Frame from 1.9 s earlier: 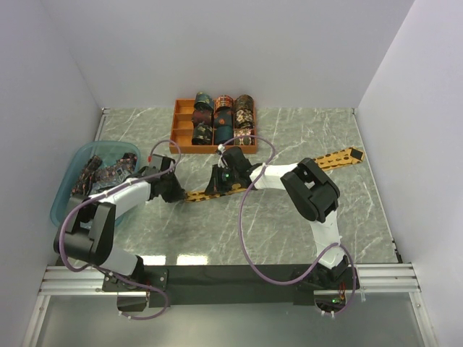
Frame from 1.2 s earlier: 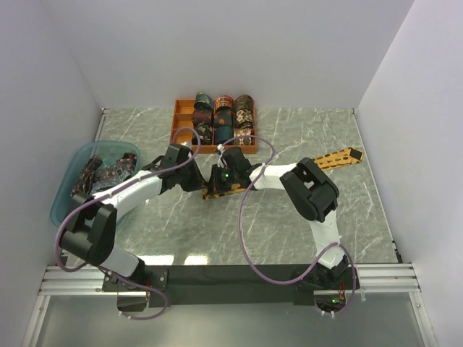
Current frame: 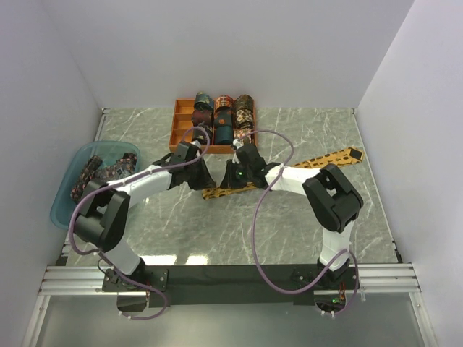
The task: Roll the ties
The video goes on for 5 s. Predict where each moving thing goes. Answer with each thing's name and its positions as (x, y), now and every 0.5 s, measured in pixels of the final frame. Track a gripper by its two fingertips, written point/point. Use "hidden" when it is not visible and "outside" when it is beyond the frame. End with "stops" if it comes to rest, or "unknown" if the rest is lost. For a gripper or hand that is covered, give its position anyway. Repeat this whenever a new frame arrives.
robot's left gripper: (213, 186)/(215, 185) (216, 185)/(222, 183) (219, 186)/(221, 185) (219, 188)/(221, 187) (220, 189)/(222, 188) (219, 190)/(224, 187) (199, 190)/(213, 183) (197, 187)/(217, 188) (203, 186)/(219, 197) (212, 188)/(223, 200) (217, 191)/(221, 196)

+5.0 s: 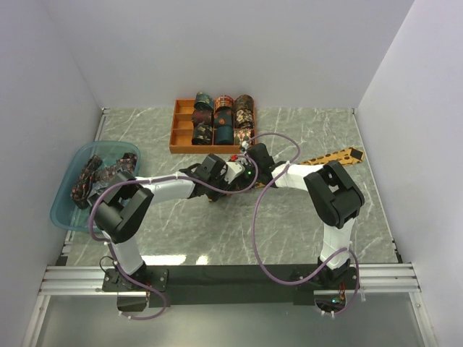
yellow patterned tie: (290, 173) (290, 172) (291, 172) (291, 171) (291, 171) (290, 171) (286, 173) (281, 174) (271, 177) (266, 177) (264, 177)
robot's left gripper: (217, 191)/(221, 196) (216, 189)/(223, 199) (206, 182)/(224, 190) (198, 196)/(213, 192) (204, 196)/(215, 191) (209, 195)/(217, 191) (211, 196)/(213, 195) (204, 196)/(204, 196) (191, 204)/(191, 204) (187, 202)/(187, 202) (185, 203)/(185, 203)
robot's right gripper: (228, 189)/(228, 189) (229, 190)/(229, 190) (229, 190)/(229, 190) (229, 190)/(229, 190) (229, 190)/(229, 190) (229, 190)/(229, 190) (229, 190)/(229, 190) (230, 189)/(231, 189) (222, 184)/(223, 184) (208, 196)/(208, 196) (200, 201)/(200, 201)

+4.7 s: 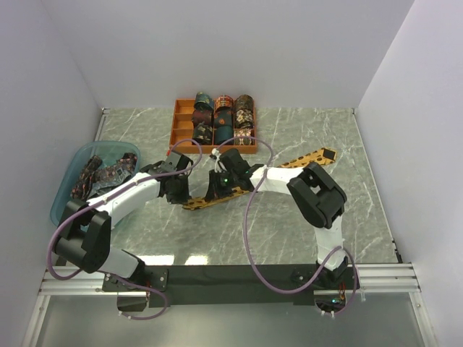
robot's left gripper: (186, 203)/(186, 203) (185, 203)/(185, 203) (187, 199)/(187, 199) (195, 198)/(195, 198) (195, 196)/(196, 196) (195, 195)/(201, 193) (196, 194)/(205, 191) (199, 194)/(203, 193) (201, 192)/(204, 191) (202, 193)/(204, 192) (203, 196)/(205, 195)
robot's right gripper: (205, 200)/(205, 200) (199, 201)/(199, 201) (196, 204)/(196, 204) (193, 206)/(193, 206) (206, 187)/(208, 187) (210, 189)/(213, 189) (211, 192)/(216, 192) (209, 189)/(213, 189) (206, 191)/(211, 191) (204, 189)/(209, 190) (208, 195)/(208, 195)

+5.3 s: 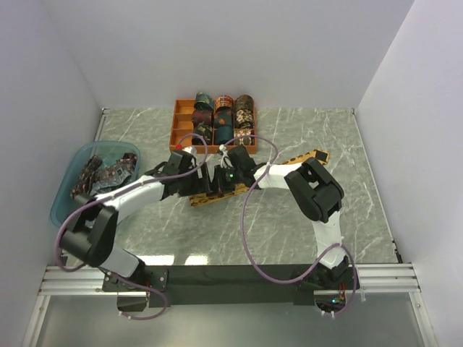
robot's left gripper: (195, 192)/(213, 189) (186, 188)/(205, 197) (192, 195)/(206, 206) (197, 199)/(203, 205) (201, 200)/(206, 206) (201, 201)/(206, 207) (202, 201)/(206, 207) (202, 201)/(207, 208) (202, 201)/(207, 208) (201, 200)/(209, 210) (188, 188)/(208, 193)
robot's right gripper: (208, 194)/(208, 194) (209, 194)/(209, 194) (209, 194)/(209, 194) (209, 194)/(210, 194) (212, 187)/(216, 187) (214, 195)/(215, 195) (214, 190)/(219, 190) (211, 194)/(216, 194) (212, 199)/(214, 199) stops

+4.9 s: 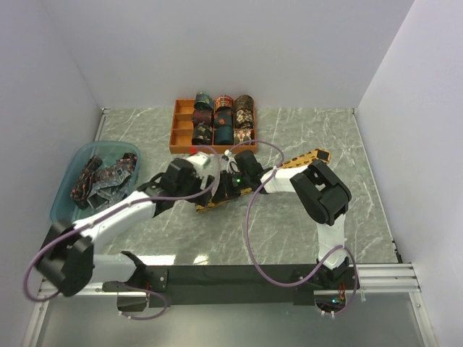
robot's left gripper: (191, 187)/(210, 196) (184, 206)/(200, 201) (193, 206)/(204, 201) (196, 206)/(205, 201) (199, 205)/(201, 204) (200, 205)/(202, 204) (197, 203)/(199, 202) (191, 202)/(193, 201) (192, 205)/(194, 204) stops
robot's right gripper: (213, 201)/(213, 201) (213, 201)/(213, 201) (212, 201)/(212, 201) (211, 200)/(211, 200) (215, 196)/(218, 195) (231, 185)/(235, 185) (232, 188)/(236, 187) (238, 193)/(239, 193) (236, 189)/(240, 188) (226, 189)/(231, 188) (228, 191)/(228, 191)

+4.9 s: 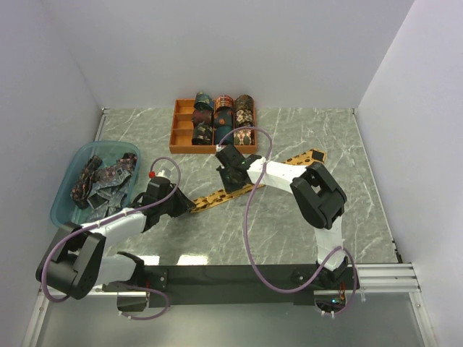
robot's left gripper: (193, 206)/(195, 205) (192, 205)/(194, 204) (192, 206)/(194, 204) (189, 203)/(191, 202) (184, 198)/(187, 198) (184, 198)/(186, 198) (183, 198)/(186, 198) (184, 197)/(187, 197) (191, 196)/(194, 196) (201, 194)/(203, 194) (204, 195)/(210, 195)
robot's right gripper: (227, 192)/(229, 191) (230, 192)/(230, 192) (232, 196)/(232, 196) (230, 196)/(231, 196) (226, 190)/(231, 189) (218, 190)/(222, 190) (200, 195)/(201, 195) (193, 197)/(193, 197) (192, 199)/(193, 199) (205, 195)/(207, 195) (218, 190)/(220, 190)

